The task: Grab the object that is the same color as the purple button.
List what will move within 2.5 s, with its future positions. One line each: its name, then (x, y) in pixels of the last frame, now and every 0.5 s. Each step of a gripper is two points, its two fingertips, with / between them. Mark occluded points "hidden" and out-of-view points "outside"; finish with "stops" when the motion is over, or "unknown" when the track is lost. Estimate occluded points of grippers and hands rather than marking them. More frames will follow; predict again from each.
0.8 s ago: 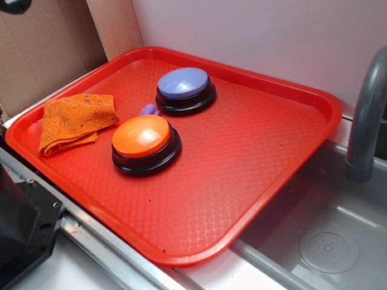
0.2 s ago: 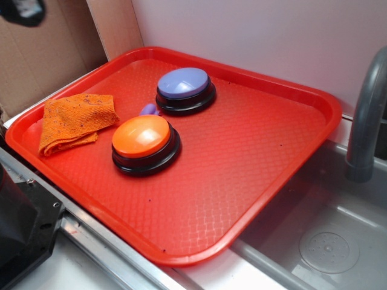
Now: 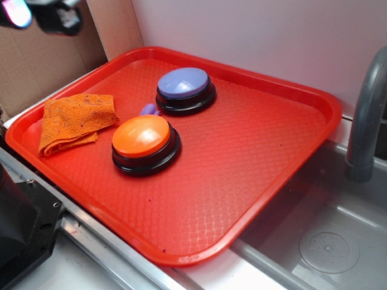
small purple toy: (150, 112) (150, 112) (148, 111) (141, 106) (135, 102) (131, 98)
robot's right gripper: (27, 30)/(67, 33) (86, 74)/(130, 66) (123, 109)/(164, 102) (137, 123)/(176, 118) (143, 123)/(172, 119) (132, 99)/(156, 96)

